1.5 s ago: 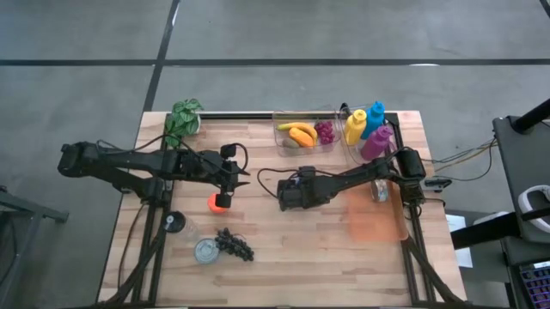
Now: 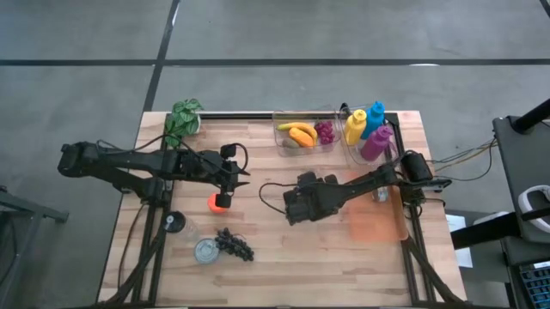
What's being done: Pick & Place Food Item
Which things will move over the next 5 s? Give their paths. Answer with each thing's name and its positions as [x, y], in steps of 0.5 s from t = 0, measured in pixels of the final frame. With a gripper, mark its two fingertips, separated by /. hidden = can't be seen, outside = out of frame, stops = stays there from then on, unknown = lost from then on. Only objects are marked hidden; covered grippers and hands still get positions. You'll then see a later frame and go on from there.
purple-labelled can: hidden [319, 179] [333, 173] [346, 175] [359, 178] [366, 181] [365, 184] stops
robot's right gripper: [301, 183]/[309, 179] [313, 180]/[322, 177] [327, 174]/[336, 171] [346, 175]/[355, 172] [360, 179]/[369, 177] [362, 181]/[372, 179] [360, 183]/[369, 182] [359, 184]/[368, 183] stops

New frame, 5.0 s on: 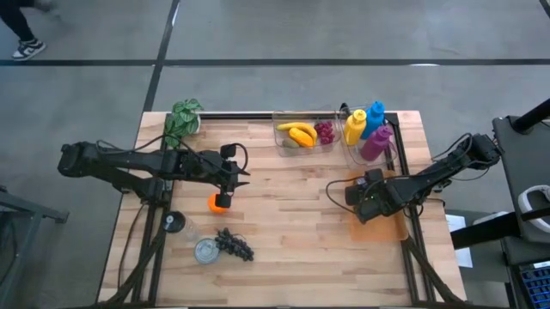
robot's left gripper: [250, 175]/[249, 182] [250, 175]/[249, 182] [250, 175]/[249, 182] [250, 175]/[249, 182] [250, 175]/[249, 182] [250, 175]/[250, 182] [241, 179]/[241, 186] [228, 178]/[228, 184] [225, 190]/[225, 190] [220, 202]/[220, 202] [219, 200]/[219, 200]
robot's right gripper: [356, 187]/[366, 185] [356, 187]/[365, 185] [353, 187]/[368, 184] [349, 185]/[366, 180] [342, 174]/[359, 167] [326, 174]/[339, 162] stops

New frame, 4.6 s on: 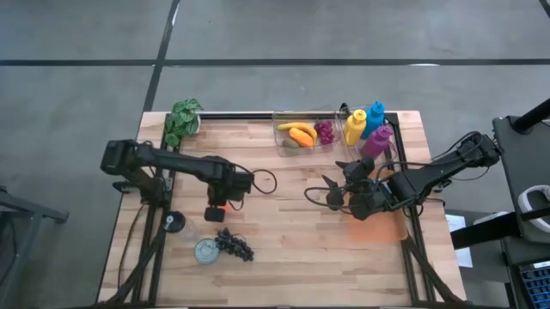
orange fruit: [220, 203] [220, 203] [225, 202] [239, 202] [250, 201] [255, 200] [260, 199] [260, 200] [278, 201] [286, 201] [290, 201]
robot's left gripper: [219, 203]/[219, 203] [219, 200]/[219, 200] [217, 201]/[217, 201] [233, 200]/[233, 200] [254, 198]/[254, 198] [264, 197]/[264, 197] [252, 187]/[252, 187] [248, 197]/[248, 197] [267, 201]/[267, 201] [279, 200]/[279, 200] [275, 189]/[275, 189]
robot's right gripper: [323, 176]/[335, 163] [323, 176]/[336, 163] [323, 176]/[336, 163] [323, 176]/[335, 164] [323, 176]/[336, 163] [323, 176]/[335, 163] [324, 175]/[334, 164] [323, 175]/[334, 164] [323, 176]/[334, 166] [322, 184]/[330, 172] [313, 199]/[318, 186]

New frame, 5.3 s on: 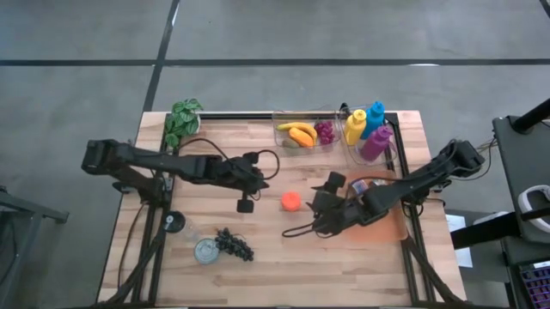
robot's right gripper: [307, 202]/[312, 189] [305, 196]/[311, 184] [306, 195]/[312, 182] [305, 195]/[311, 183] [302, 206]/[306, 193] [296, 204]/[300, 191] [294, 208]/[298, 191] [289, 210]/[293, 190] [289, 211]/[293, 191] stops

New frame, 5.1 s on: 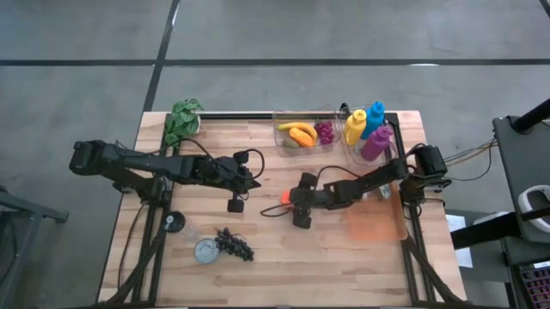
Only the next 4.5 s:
orange fruit: [290, 199] [289, 188] [300, 153] [313, 124] [313, 125] [313, 126] [313, 127] stops
robot's right gripper: [288, 207]/[291, 193] [285, 195]/[290, 181] [294, 161]/[304, 148] [305, 131]/[317, 123] [306, 130]/[318, 124] [307, 130]/[319, 123] [307, 130]/[319, 123] [306, 131]/[321, 123] [306, 131]/[321, 122] [302, 133]/[316, 122]

